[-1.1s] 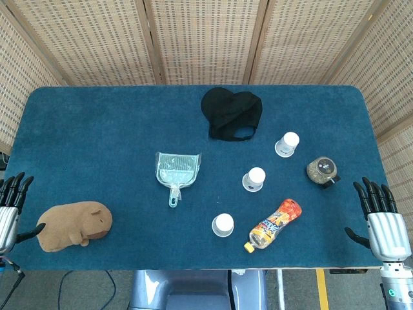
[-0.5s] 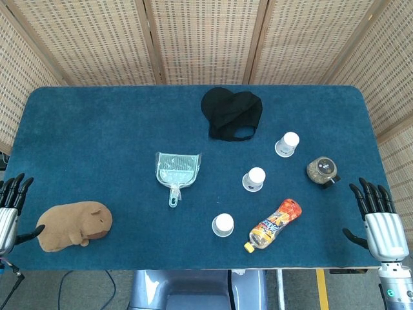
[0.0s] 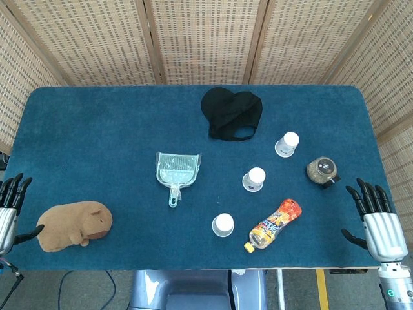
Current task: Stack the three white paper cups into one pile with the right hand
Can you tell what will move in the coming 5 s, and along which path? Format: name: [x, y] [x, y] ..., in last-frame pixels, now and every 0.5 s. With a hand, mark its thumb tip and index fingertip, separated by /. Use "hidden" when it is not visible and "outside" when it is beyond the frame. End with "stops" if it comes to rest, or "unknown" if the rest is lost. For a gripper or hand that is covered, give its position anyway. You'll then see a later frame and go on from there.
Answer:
white paper cup: [223, 225] [223, 225] [223, 225] [223, 225] [223, 225] [223, 225] [223, 225] [222, 225] [224, 218] [233, 196] [245, 179]
left robot hand: [43, 226]/[31, 178] [41, 223]/[28, 176] [43, 224]/[31, 176] [43, 223]/[30, 176] [45, 223]/[33, 176] [46, 224]/[35, 177] [47, 224]/[37, 177] [49, 225]/[39, 178] stops
right robot hand: [342, 230]/[347, 187] [322, 227]/[318, 187] [290, 237]/[276, 208] [264, 245]/[249, 221] [245, 240]/[230, 216] [235, 236]/[219, 212] [231, 233]/[216, 210] [229, 231]/[217, 211] [231, 226]/[221, 206] [241, 207]/[233, 186] [253, 190]/[247, 168]

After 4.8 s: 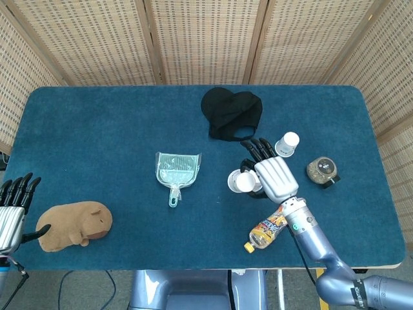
white paper cup: [241, 181] [251, 176] [257, 174] stops
white paper cup: [286, 145] [286, 145] [286, 145] hidden [286, 145] [286, 145] [286, 145] [286, 146] [283, 140] [275, 139] [270, 157]
left robot hand: [50, 225]/[41, 178] [52, 226]/[43, 178] [52, 226]/[44, 179] [52, 226]/[43, 178] [47, 223]/[35, 175] [46, 220]/[34, 173] [53, 220]/[44, 173] [54, 220]/[45, 174] [55, 222]/[46, 175] [57, 225]/[50, 178] [58, 228]/[50, 181]
right robot hand: [249, 193]/[243, 171] [257, 187]/[252, 165] [264, 183]/[259, 160] [269, 179]/[263, 151] [279, 163]/[274, 132] [289, 149]/[286, 119] [290, 150]/[288, 125] [291, 152]/[289, 133] [288, 146]/[286, 127] [281, 147]/[278, 126] [277, 165]/[272, 145]

